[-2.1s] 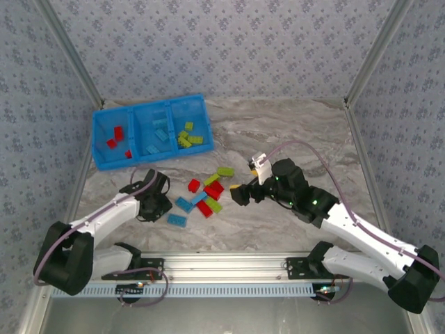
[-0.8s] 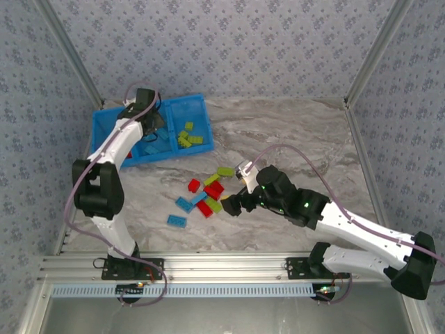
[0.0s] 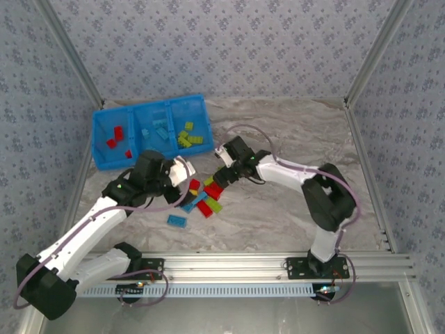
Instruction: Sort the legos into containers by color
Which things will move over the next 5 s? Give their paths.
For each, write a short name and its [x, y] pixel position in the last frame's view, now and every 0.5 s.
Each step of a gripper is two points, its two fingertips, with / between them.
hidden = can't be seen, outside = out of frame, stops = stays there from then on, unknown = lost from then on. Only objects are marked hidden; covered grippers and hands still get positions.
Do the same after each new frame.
rounded green lego brick: [225, 171] hidden [223, 159] [195, 131] hidden [195, 125] stops
robot's left gripper: [182, 171]/[195, 191] [186, 180]/[192, 206] [183, 178]/[189, 205] [155, 152]/[177, 172] [140, 149]/[166, 162] [129, 156]/[153, 153] [170, 190]/[185, 180] [184, 185]/[199, 184] [189, 184]/[196, 185] [132, 142]/[139, 140] [110, 145]/[120, 141]
robot's right gripper: [219, 178]/[236, 166] [223, 175]/[234, 166] [228, 175]/[232, 171] [197, 140]/[202, 136] [187, 130]/[199, 125] [205, 152]/[222, 140] [221, 190]/[237, 176] [224, 191]/[241, 179] [224, 193]/[241, 182] [224, 193]/[242, 182] [227, 191]/[245, 180]

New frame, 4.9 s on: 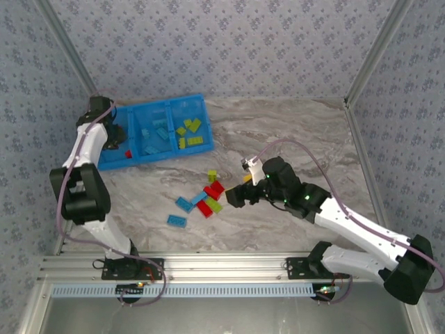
green lego brick: [212, 175] [212, 175] [212, 175] [212, 175] hidden hidden hidden hidden [195, 135] stops
robot's left gripper: [109, 144]/[116, 141] [110, 137]/[121, 131] [166, 159]/[178, 165] [174, 170]/[188, 191] [185, 181]/[192, 207] [161, 162]/[180, 184] [145, 157]/[169, 171] [139, 161]/[159, 158] [173, 201]/[187, 192] [176, 207]/[189, 197] [180, 205]/[186, 200]
robot's right gripper: [226, 192]/[243, 180] [234, 192]/[253, 182] [212, 172]/[234, 171] [204, 170]/[217, 170] [214, 167]/[221, 166] [188, 132]/[196, 128] [196, 130]/[209, 124] [217, 161]/[235, 146] [226, 186]/[244, 169] [227, 185]/[246, 169] [216, 205]/[232, 187]

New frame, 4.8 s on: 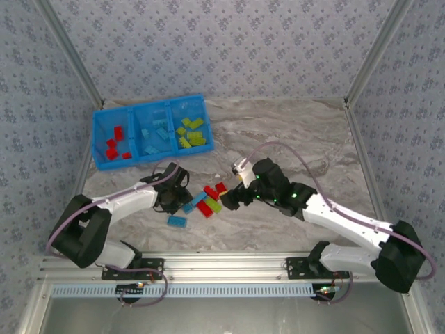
blue lego brick: [184, 205] hidden hidden hidden hidden hidden [156, 134] stops
square red lego brick: [221, 189] [221, 189] [221, 189] [221, 189] hidden hidden hidden hidden hidden [122, 143] [122, 143]
robot's left gripper: [180, 206]/[188, 200] [169, 179]/[176, 175] [145, 135]/[153, 131] [154, 132]/[166, 126] [203, 175]/[217, 180] [217, 183]/[229, 194] [218, 185]/[226, 192] [202, 148]/[212, 153] [111, 127]/[121, 121] [110, 132]/[124, 123] [151, 137]/[168, 139]
robot's right gripper: [221, 194]/[238, 178] [217, 202]/[233, 185] [219, 199]/[236, 181] [221, 197]/[240, 181] [234, 190]/[254, 181] [239, 191]/[259, 183] [236, 201]/[254, 191] [235, 207]/[252, 196] [235, 205]/[253, 193] [238, 203]/[256, 192] [213, 202]/[229, 191]

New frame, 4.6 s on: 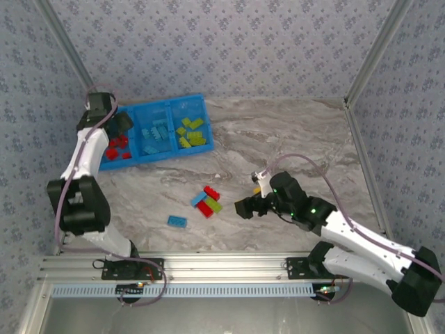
green lego brick: [213, 205] [211, 203] [209, 202] [207, 201] [207, 200] [212, 188] [205, 143] [195, 128] stops
robot's left gripper: [112, 132]/[126, 122] [159, 146]/[177, 153] [179, 168]/[190, 193] [181, 169]/[190, 194] [181, 169]/[191, 194] [186, 174]/[192, 201] [148, 148]/[171, 159] [135, 148]/[161, 154] [168, 152]/[189, 162] [193, 188]/[208, 195] [197, 193]/[203, 196]
robot's right gripper: [236, 203]/[254, 192] [213, 206]/[228, 195] [217, 212]/[226, 204] [209, 211]/[221, 202] [205, 209]/[214, 201] [216, 199]/[221, 195] [200, 139]/[206, 136] [192, 136]/[206, 131] [219, 176]/[237, 164] [236, 208]/[255, 198] [237, 205]/[256, 196]

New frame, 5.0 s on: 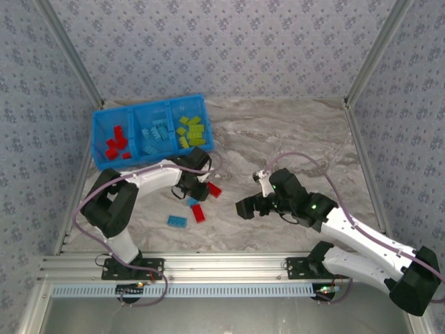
blue lego brick: [194, 199] hidden hidden hidden [162, 140] stops
blue lego brick: [177, 221] [177, 221] [177, 221] [177, 221] [177, 221] [177, 221] hidden hidden hidden hidden [147, 142]
robot's left gripper: [197, 193]/[203, 196] [178, 159]/[183, 161] [143, 121]/[155, 121] [160, 146]/[171, 144] [167, 224]/[177, 214] [172, 226]/[183, 213] [177, 221]/[182, 215] [153, 152]/[159, 149] [143, 132]/[152, 128] [140, 126]/[154, 122] [172, 166]/[182, 176]
robot's right gripper: [237, 205]/[256, 196] [238, 203]/[258, 194] [241, 200]/[260, 192] [241, 201]/[261, 194] [238, 200]/[257, 193] [239, 201]/[258, 195] [226, 218]/[244, 206] [231, 208]/[251, 197] [236, 208]/[255, 197] [238, 206]/[259, 197] [219, 199]/[239, 191]

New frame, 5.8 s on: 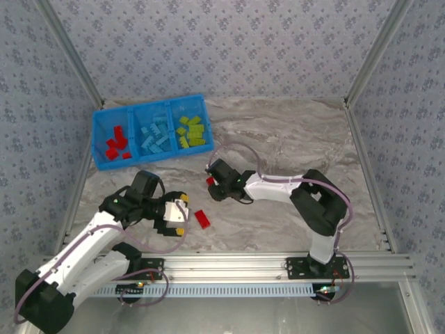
long red lego brick: [213, 184] [192, 141] [184, 120] [184, 131] [154, 149] [157, 144] hidden hidden [113, 130] hidden [118, 128]
robot's left gripper: [188, 204]/[185, 228] [171, 163]/[188, 183] [148, 155]/[173, 167] [130, 154]/[158, 158] [126, 149]/[144, 140] [148, 149]/[154, 142] [152, 143]/[154, 141] [103, 127]/[108, 123] [96, 123]/[107, 114] [132, 129]/[144, 123] [144, 167]/[159, 162]
robot's right gripper: [214, 190]/[220, 187] [193, 148]/[200, 144] [184, 126]/[191, 123] [186, 138]/[191, 135] [157, 157]/[161, 152] [158, 153]/[162, 148] [153, 158]/[162, 146] [182, 173]/[198, 156] [206, 195]/[223, 179] [205, 219]/[221, 203] [197, 223]/[208, 214]

